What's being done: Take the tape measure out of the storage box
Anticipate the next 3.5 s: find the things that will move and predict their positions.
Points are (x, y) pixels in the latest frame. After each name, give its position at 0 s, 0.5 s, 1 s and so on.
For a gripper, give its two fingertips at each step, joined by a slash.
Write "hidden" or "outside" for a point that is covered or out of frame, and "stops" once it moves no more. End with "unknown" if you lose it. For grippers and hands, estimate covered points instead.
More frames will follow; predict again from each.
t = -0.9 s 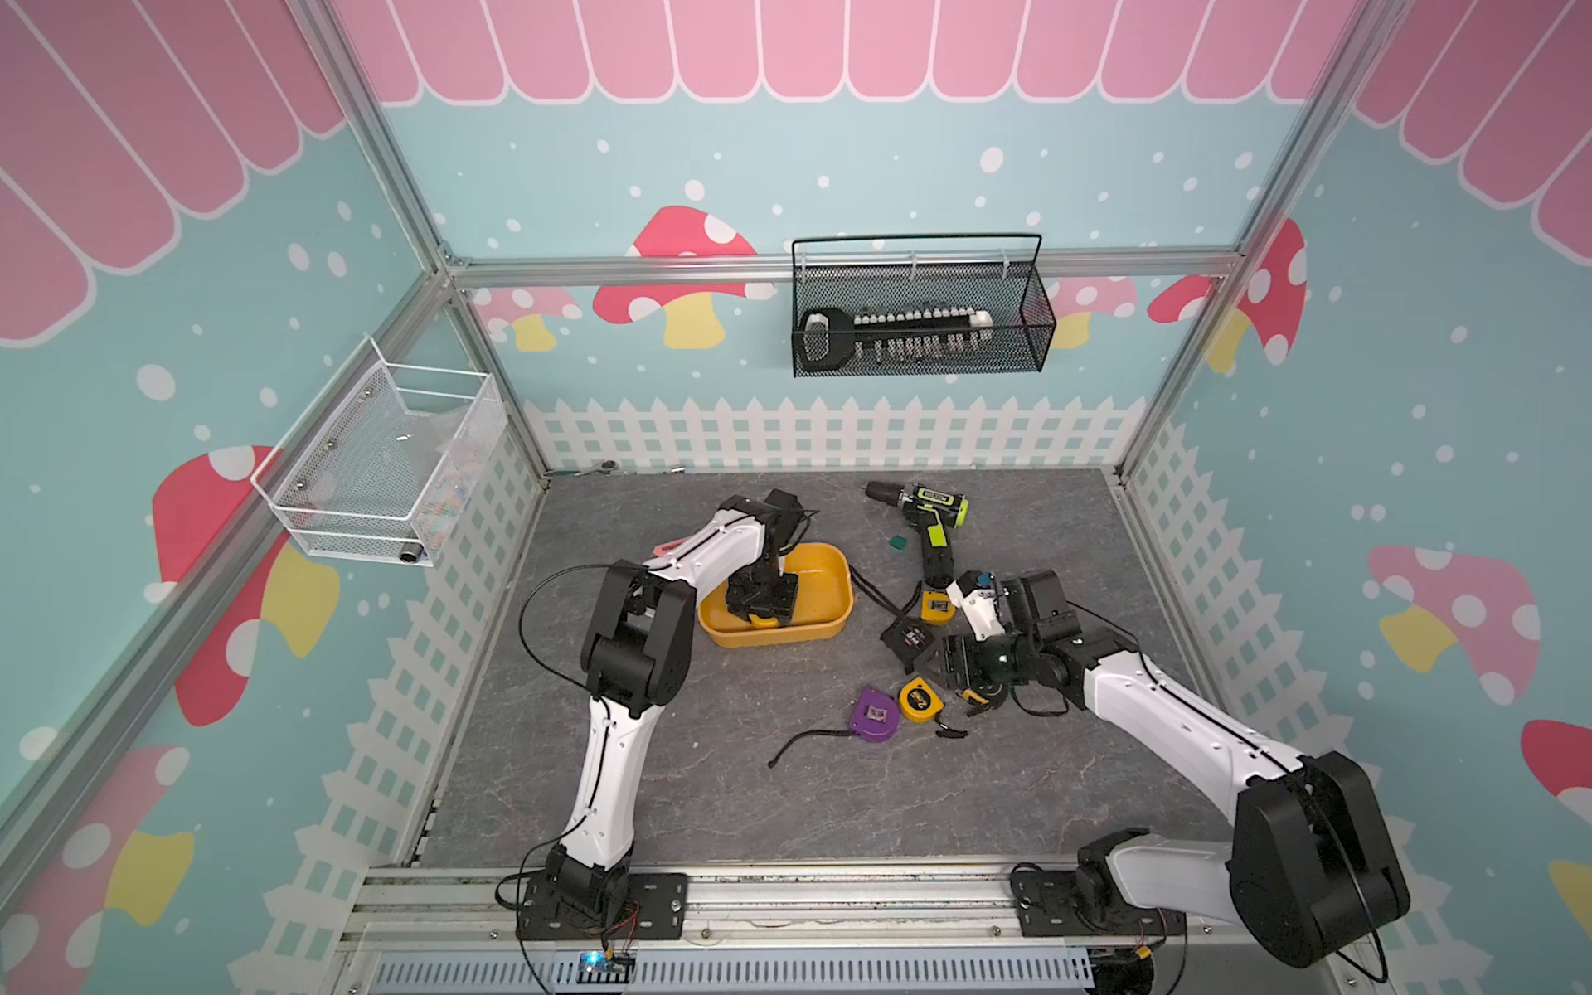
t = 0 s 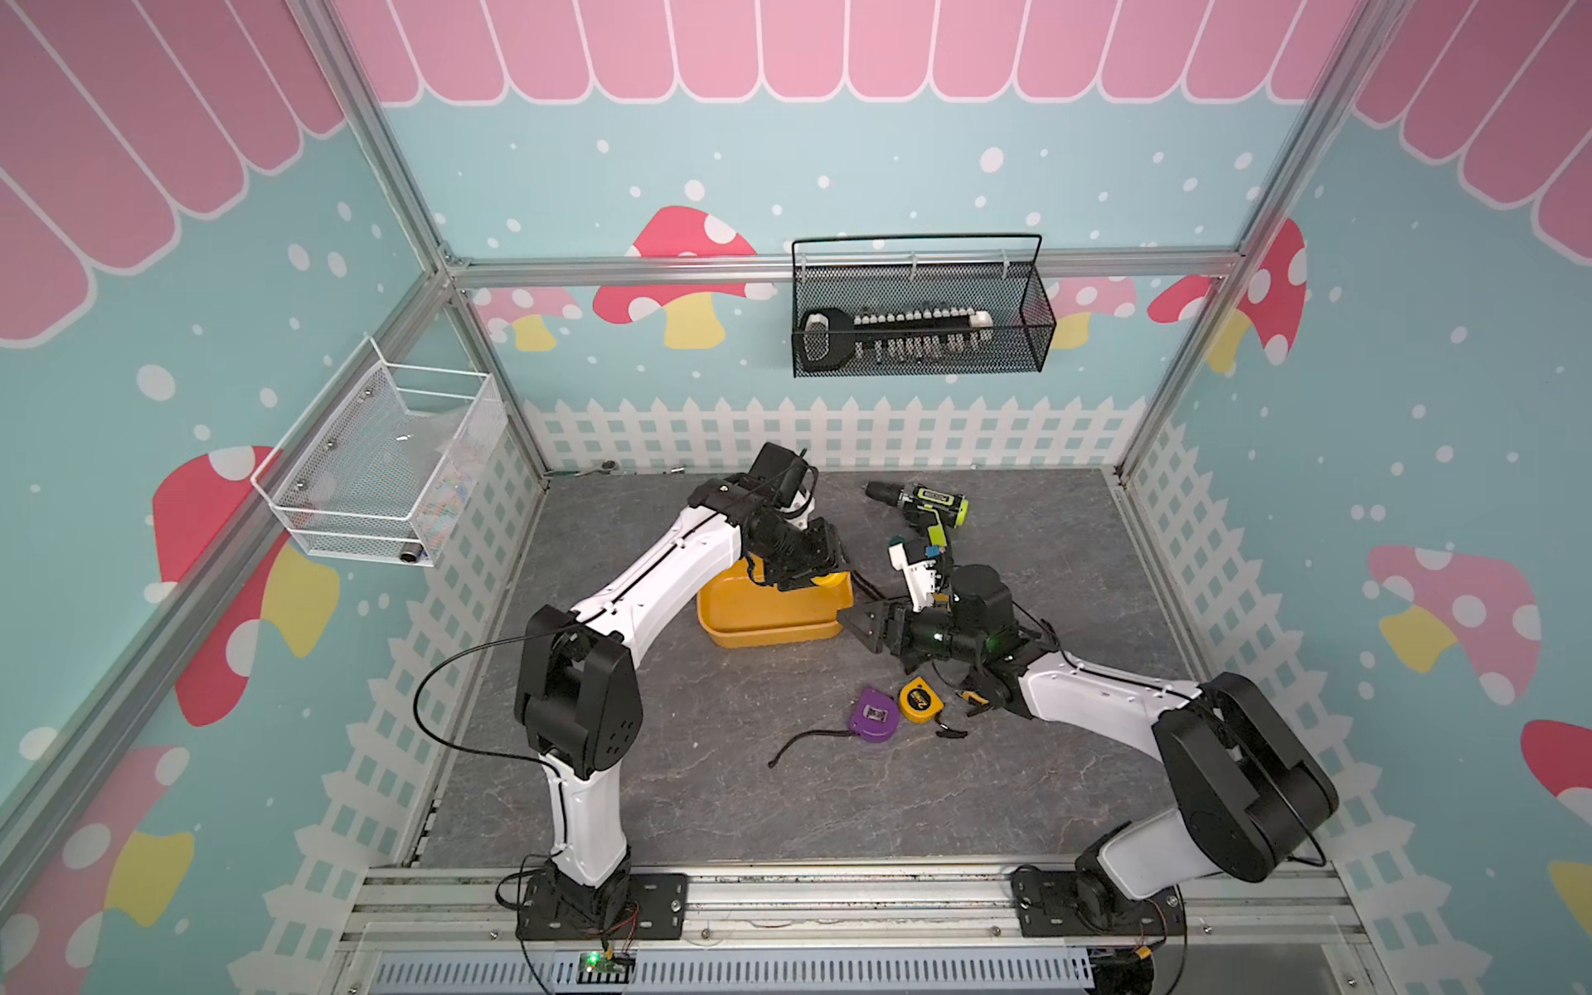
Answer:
yellow and black tape measure: (823, 575) (848, 587) (862, 604) (868, 637) (863, 656) stops
robot's left gripper: (820, 581)/(850, 568) (844, 591)/(873, 576) (804, 574)/(859, 556) (717, 559)/(776, 549) (671, 563)/(733, 549) (618, 602)/(680, 584) (593, 623)/(655, 607) (615, 605)/(675, 599)
robot's right gripper: (838, 613)/(864, 608) (835, 581)/(848, 579) (861, 594)/(872, 594) (857, 674)/(868, 676) (841, 665)/(872, 664) (929, 551)/(986, 536) (1017, 620)/(1080, 612) (1003, 607)/(1064, 596)

